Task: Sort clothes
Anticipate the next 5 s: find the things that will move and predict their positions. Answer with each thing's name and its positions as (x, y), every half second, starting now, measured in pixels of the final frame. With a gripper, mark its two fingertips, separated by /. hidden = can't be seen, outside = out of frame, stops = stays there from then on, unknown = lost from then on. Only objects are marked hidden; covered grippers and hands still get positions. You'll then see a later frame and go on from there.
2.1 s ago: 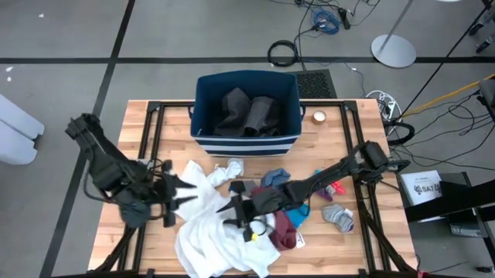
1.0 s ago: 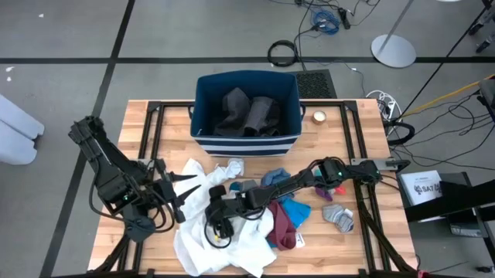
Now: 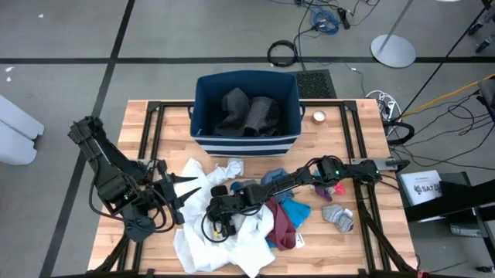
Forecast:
large white garment: (219, 225) (220, 223) (222, 220) (230, 207) (252, 181) (269, 153) (277, 117) (271, 101) (256, 99) (242, 97) (244, 107)
robot's right gripper: (214, 215)/(214, 214) (214, 212)/(214, 211) (211, 210)/(211, 210) (225, 202)/(225, 202) (263, 162)/(263, 162) (297, 129)/(297, 129) (324, 77)/(324, 77) (314, 20)/(314, 20) (264, 30)/(264, 30) (239, 60)/(240, 60) (250, 103)/(251, 103)

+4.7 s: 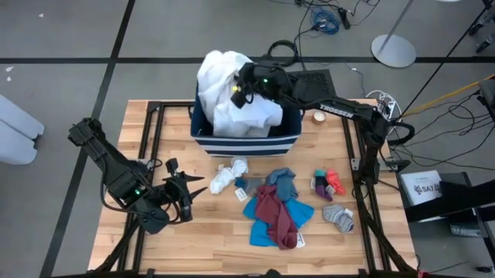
large white garment: (236, 97) (249, 114) (244, 116) stops
robot's right gripper: (236, 75)/(236, 74) (263, 111)/(263, 110) (235, 116)/(235, 116) (240, 125)/(242, 121) (242, 113)/(247, 103) (252, 135)/(253, 123) (241, 205)/(237, 192) (232, 186)/(233, 175) (226, 187)/(228, 176) (223, 195)/(223, 182) (245, 180)/(249, 169)

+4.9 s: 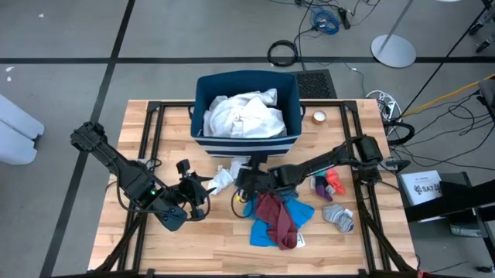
maroon garment with tag: (276, 218) (276, 218) (276, 218) (276, 218) (276, 218) (275, 218) (271, 220) (266, 221) (262, 222) (254, 218) (250, 215)
robot's left gripper: (213, 179)/(216, 188) (213, 180)/(216, 188) (214, 180)/(216, 189) (219, 177)/(221, 186) (219, 177)/(221, 186) (219, 177)/(221, 186) (220, 179)/(222, 188) (225, 192)/(225, 201) stops
robot's right gripper: (239, 177)/(242, 166) (258, 196)/(260, 184) (273, 217)/(276, 206) (274, 212)/(279, 201) (280, 210)/(284, 202) (282, 217)/(282, 216) (257, 243)/(257, 243) (243, 228)/(243, 228) (243, 238)/(240, 225) (241, 223)/(238, 205) (279, 220)/(280, 205)

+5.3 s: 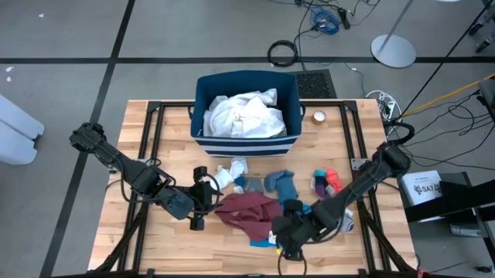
robot's left gripper: (223, 195)/(223, 205) (223, 195)/(223, 205) (223, 195)/(223, 205) (223, 195)/(223, 205) (223, 195)/(223, 205) (223, 195)/(223, 205) (224, 196)/(223, 205) (227, 211)/(225, 219) (215, 200)/(214, 208) stops
robot's right gripper: (280, 242)/(281, 226) (279, 232)/(283, 218) (278, 230)/(285, 220) (276, 230)/(283, 220) (273, 229)/(278, 220) (272, 231)/(272, 230) (270, 223)/(270, 223) (272, 221)/(272, 221) (273, 220)/(273, 220) (271, 216)/(271, 216) (271, 216)/(271, 216)

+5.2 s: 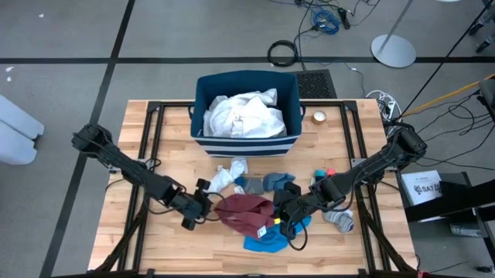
maroon garment with tag: (247, 215) (247, 215) (247, 215) (248, 215) (245, 199) (239, 182) (237, 199) (237, 207) (236, 209) stops
robot's left gripper: (212, 204)/(210, 211) (218, 203)/(216, 210) (219, 206)/(217, 214) (219, 210)/(218, 211) (230, 189)/(230, 189) (226, 180)/(226, 180) (232, 197)/(232, 197) (232, 203)/(232, 203) (233, 207)/(233, 207) (236, 207)/(236, 207) (239, 205)/(239, 205)
robot's right gripper: (271, 216)/(271, 216) (271, 216)/(271, 216) (271, 216)/(271, 216) (271, 216)/(271, 216) (260, 194)/(260, 194) (254, 194)/(254, 194) (243, 213)/(243, 213) (241, 210)/(241, 210) (239, 209)/(239, 204) (238, 210)/(237, 203) (235, 209)/(234, 202)

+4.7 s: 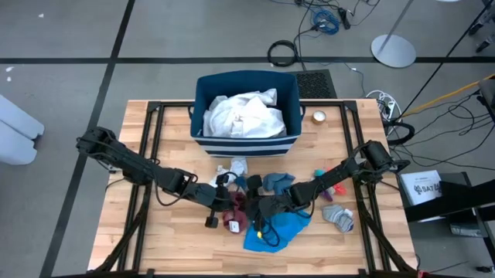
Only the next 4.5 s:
maroon garment with tag: (236, 212) (237, 212) (237, 212) (236, 212) (235, 211) (234, 211) (239, 205) (252, 166) (260, 126) (253, 119)
robot's left gripper: (236, 207)/(236, 207) (240, 205)/(240, 206) (240, 200)/(240, 206) (233, 193)/(232, 201) (216, 160)/(220, 167) (213, 166)/(216, 172) stops
robot's right gripper: (236, 207)/(235, 200) (235, 209)/(234, 202) (235, 204)/(235, 204) (237, 201)/(237, 201) (237, 201)/(237, 201) (237, 201)/(237, 201) (241, 196)/(241, 196) (262, 162)/(262, 162) (272, 96)/(272, 96) (259, 103)/(259, 103)

